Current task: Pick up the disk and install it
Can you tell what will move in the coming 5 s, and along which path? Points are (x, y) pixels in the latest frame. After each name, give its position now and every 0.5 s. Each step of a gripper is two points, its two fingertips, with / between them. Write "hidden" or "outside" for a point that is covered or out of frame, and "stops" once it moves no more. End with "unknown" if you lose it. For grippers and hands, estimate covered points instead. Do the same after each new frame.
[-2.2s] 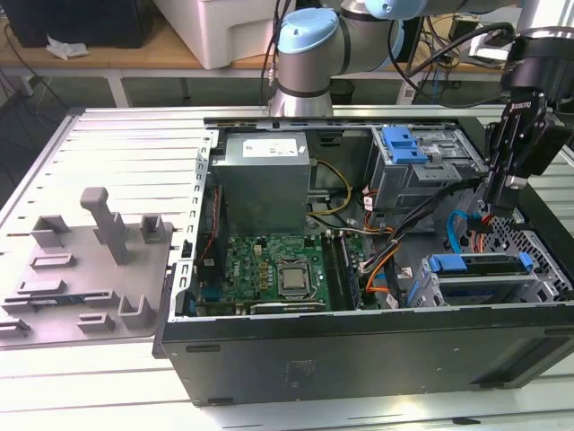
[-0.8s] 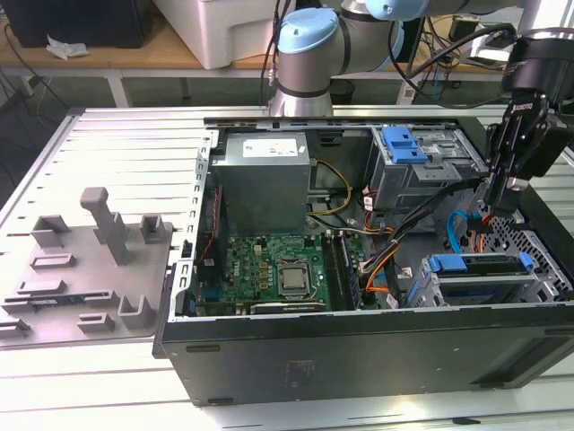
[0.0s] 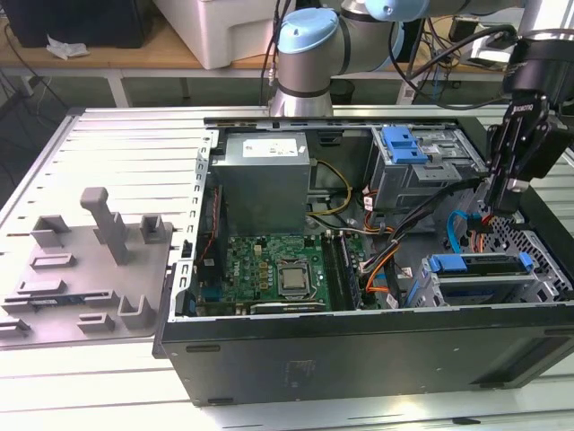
gripper: (497, 205)/(506, 209) (496, 206)/(506, 209) (499, 207)/(502, 208) (499, 207)/(502, 208) (499, 207)/(501, 209) (496, 206)/(499, 207) (497, 205)/(500, 206) (497, 208)/(499, 209) (495, 212)/(497, 213) (495, 216)/(497, 217) (493, 217)/(495, 219)

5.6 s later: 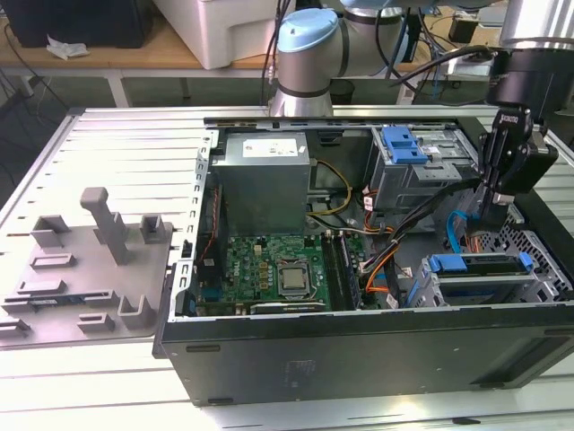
gripper: (491, 219)/(493, 221) (493, 222)/(496, 224) (497, 224)/(499, 226) (498, 226)/(501, 228) (498, 228)/(501, 230) (499, 228)/(502, 231) (497, 229)/(500, 232) (495, 229)/(498, 232) (496, 231)/(499, 234) (498, 234)/(501, 237) (498, 236)/(502, 240)

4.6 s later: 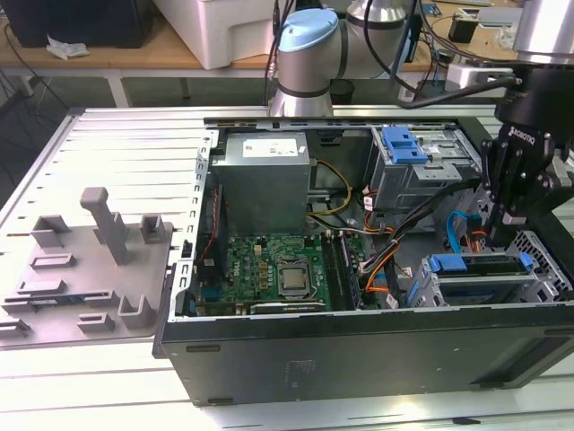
gripper: (498, 234)/(501, 238) (499, 237)/(502, 240) (499, 239)/(502, 242) (500, 241)/(503, 244) (499, 242)/(502, 246) stops

